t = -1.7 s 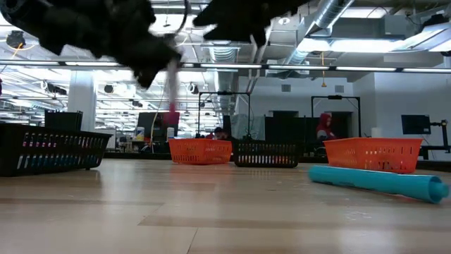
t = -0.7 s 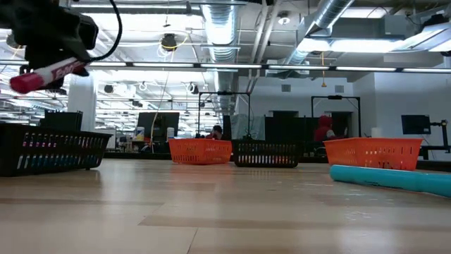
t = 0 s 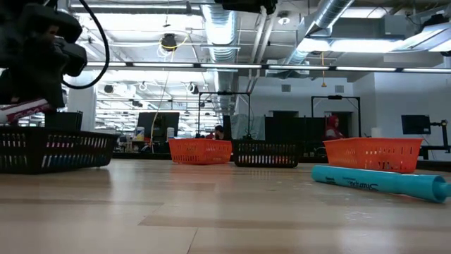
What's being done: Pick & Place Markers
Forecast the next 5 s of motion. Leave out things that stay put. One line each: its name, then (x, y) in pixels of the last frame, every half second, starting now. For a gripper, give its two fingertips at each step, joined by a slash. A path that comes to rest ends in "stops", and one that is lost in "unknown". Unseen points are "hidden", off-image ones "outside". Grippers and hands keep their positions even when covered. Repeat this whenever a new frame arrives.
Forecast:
teal Sharpie highlighter: (383, 181) (388, 181) (390, 181) (390, 181) (394, 181) (388, 181) (395, 181) (334, 130) (272, 80) (265, 68) (330, 110)
robot's left gripper: (55, 114)/(60, 108) (54, 118)/(60, 110) (71, 111)/(76, 103) (136, 45)/(134, 34) (155, 34)/(153, 26) (173, 45)/(174, 40) (175, 49)/(176, 44) (175, 49)/(176, 44) (175, 46)/(175, 40) (176, 43)/(175, 37) (167, 70)/(166, 65)
robot's right gripper: outside/(223, 6) outside/(222, 4) outside outside/(224, 6) (227, 10)/(234, 27) (272, 11)/(278, 38) (375, 140)/(386, 150) (383, 205)/(392, 200) (259, 86)/(262, 89) (253, 86)/(257, 86) (334, 111)/(339, 110)

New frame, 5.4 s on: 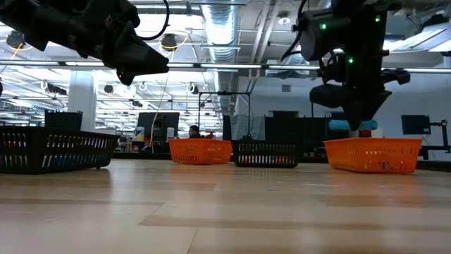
teal Sharpie highlighter: (353, 125) (362, 143) hidden hidden hidden hidden hidden hidden hidden hidden hidden
robot's left gripper: (168, 69)/(167, 63) (168, 68)/(167, 62) (168, 68)/(167, 62) (135, 42)/(133, 35) (121, 37)/(119, 32) (128, 59)/(127, 54) stops
robot's right gripper: (353, 130)/(360, 127) (344, 127)/(358, 122) (312, 90)/(318, 87) (306, 40)/(310, 44) (338, 35)/(337, 45) (362, 42)/(357, 52) (354, 59)/(352, 68) stops

